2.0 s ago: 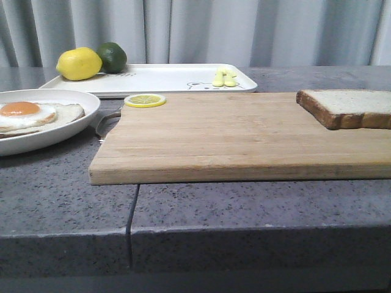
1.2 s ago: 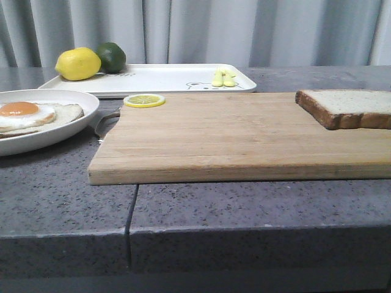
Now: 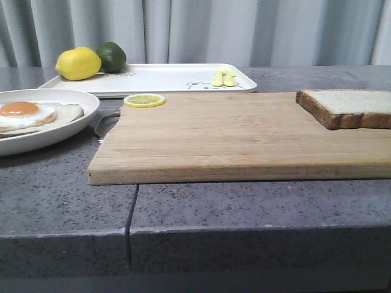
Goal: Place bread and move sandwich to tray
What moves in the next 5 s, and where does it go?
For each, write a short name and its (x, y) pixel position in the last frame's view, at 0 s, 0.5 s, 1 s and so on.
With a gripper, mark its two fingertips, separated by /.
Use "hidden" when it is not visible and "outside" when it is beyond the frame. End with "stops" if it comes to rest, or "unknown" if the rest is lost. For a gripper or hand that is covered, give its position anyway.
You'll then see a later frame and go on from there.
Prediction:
bread slice with brown crust: (349, 109) (349, 109) (349, 109) (349, 109) (346, 108) (345, 103) (323, 60) (240, 6) (111, 21) (38, 40) (34, 58)
robot's right gripper: outside outside outside outside outside outside outside outside outside (82, 3)/(91, 13) (61, 49)/(70, 58)

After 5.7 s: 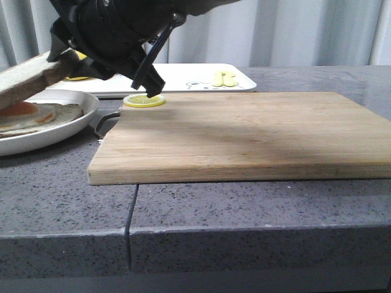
bread slice with brown crust: (29, 82) (37, 92) stops
robot's right gripper: (59, 55)/(74, 69) (64, 50)/(96, 78) (74, 41)/(107, 67) outside outside outside outside stops

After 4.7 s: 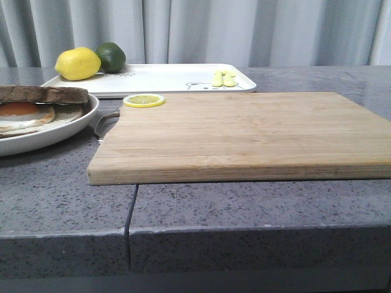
bread slice with brown crust: (38, 95) (38, 95) (38, 95) (38, 95) (38, 95) (37, 94) (37, 87) (44, 56) (61, 1) (114, 2) (133, 16)
round white plate: (37, 121) (37, 121) (37, 121) (37, 121) (37, 121) (37, 120) (38, 114) (44, 81) (54, 18) (102, 16) (127, 33)
fried egg: (22, 115) (22, 115) (22, 115) (22, 115) (22, 115) (23, 114) (26, 107) (34, 72) (48, 9) (106, 9) (131, 25)
pale bread slice: (34, 121) (34, 121) (34, 121) (34, 121) (34, 121) (34, 120) (36, 113) (41, 79) (50, 16) (104, 15) (129, 31)
robot's left gripper: outside outside outside outside outside outside outside outside outside outside (108, 16)/(109, 16)

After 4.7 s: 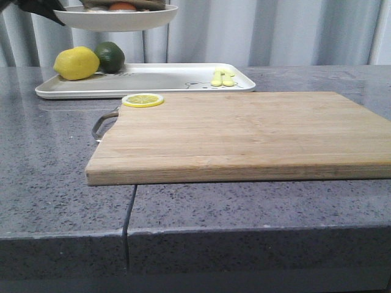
bread slice with brown crust: (123, 2) (140, 26) (151, 45) (152, 59) stops
round white plate: (116, 18) (135, 43) (146, 64) (148, 76) stops
fried egg: (120, 9) (138, 36) (148, 58) (150, 71) stops
pale bread slice: (117, 15) (136, 42) (147, 63) (148, 75) stops
robot's left gripper: outside (119, 33)/(120, 32) (124, 46)/(125, 45) (125, 54)/(126, 53) (125, 54)/(127, 52) (118, 57)/(130, 46) (109, 26)/(123, 15) outside outside outside outside

